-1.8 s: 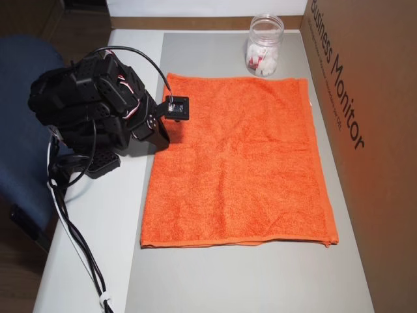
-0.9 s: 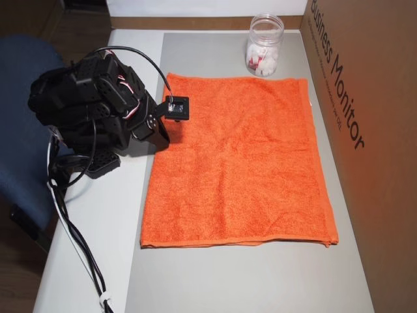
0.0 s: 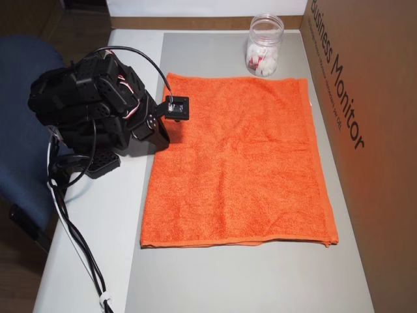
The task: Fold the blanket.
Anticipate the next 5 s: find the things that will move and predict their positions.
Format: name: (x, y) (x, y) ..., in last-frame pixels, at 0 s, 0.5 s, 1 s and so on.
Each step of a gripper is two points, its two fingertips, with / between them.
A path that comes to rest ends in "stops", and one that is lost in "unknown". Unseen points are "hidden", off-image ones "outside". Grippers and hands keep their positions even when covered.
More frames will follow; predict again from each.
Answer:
black robot gripper: (166, 148)/(169, 143) (166, 148)/(169, 143) (167, 141)/(169, 136) (169, 130)/(172, 126) (176, 117)/(179, 112) (172, 130)/(176, 126) (157, 153)/(162, 150) (140, 169)/(146, 167) (120, 188)/(133, 186) (92, 222)/(130, 213) (102, 237)/(141, 228)

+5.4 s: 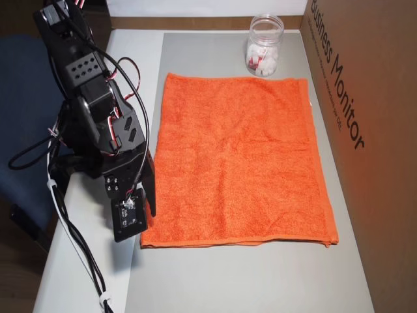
orange towel: (237, 164) (237, 164) (237, 164) (237, 164) (237, 164) (237, 164) (237, 164) (236, 166) (234, 171) (236, 172) (239, 172)
black robot gripper: (121, 230)/(154, 217) (126, 235)/(155, 222) (130, 241)/(157, 227) (132, 246)/(157, 229) (137, 245)/(157, 231) (142, 243)/(156, 233) (143, 239)/(155, 231) (145, 235)/(156, 228) (146, 232)/(156, 225) (152, 216)/(160, 207) (158, 197)/(165, 185)

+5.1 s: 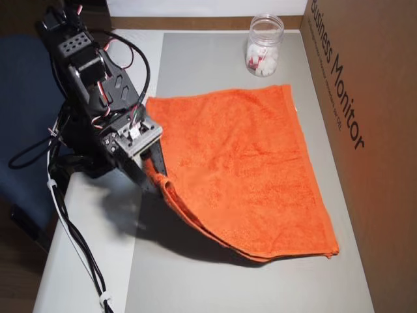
orange towel: (239, 172) (245, 171) (251, 169) (253, 165) (253, 154) (253, 142) (254, 134) (255, 138) (255, 142) (255, 139) (255, 136)
black robot gripper: (159, 193)/(166, 181) (177, 168)/(180, 154) (194, 143)/(194, 127) (228, 122)/(224, 105) (258, 90)/(252, 74) (277, 65)/(270, 52) (279, 42)/(273, 33) (277, 53)/(271, 44) (275, 64)/(270, 55) (274, 69)/(269, 61) (274, 74)/(268, 67)

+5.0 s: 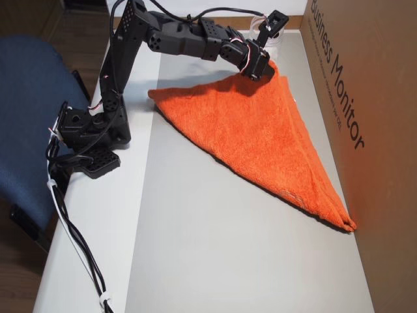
black robot gripper: (274, 74)/(268, 67) (271, 81)/(265, 74) (269, 83)/(264, 77) (272, 85)/(262, 76) (270, 86)/(258, 74) (260, 76)/(249, 64) (252, 60)/(241, 50) (243, 45)/(231, 35) (223, 33)/(210, 23) (192, 28)/(205, 30) (181, 61)/(197, 56)

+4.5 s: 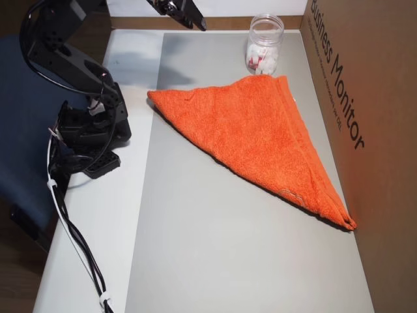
orange towel: (255, 138) (255, 138) (255, 138) (255, 138) (255, 138) (255, 138) (255, 139) (255, 139) (263, 138) (270, 137) (270, 137)
black robot gripper: (192, 28)/(205, 30) (181, 61)/(197, 56) (163, 77)/(180, 72) (171, 81)/(187, 78) (156, 75)/(172, 77) (152, 86)/(167, 93) (156, 96)/(169, 104) (164, 101)/(175, 110) (171, 91)/(181, 99) (176, 83)/(187, 90) (175, 83)/(189, 86)

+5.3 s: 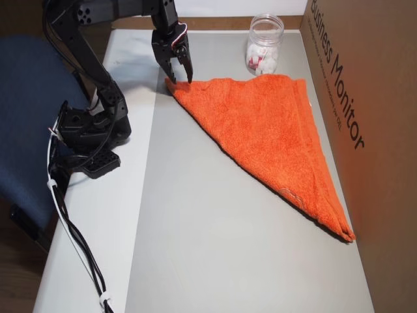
orange towel: (270, 137) (270, 137) (270, 137) (270, 137) (270, 137) (270, 137) (269, 137) (261, 136) (258, 133) stops
black robot gripper: (175, 83)/(190, 83) (162, 92)/(177, 91) (162, 95)/(177, 93) (167, 88)/(181, 84) (167, 92)/(181, 90) (171, 89)/(180, 90) (172, 89)/(179, 89) (164, 86)/(170, 86) (165, 66)/(171, 66) (179, 43)/(184, 44) (192, 36)/(197, 37)

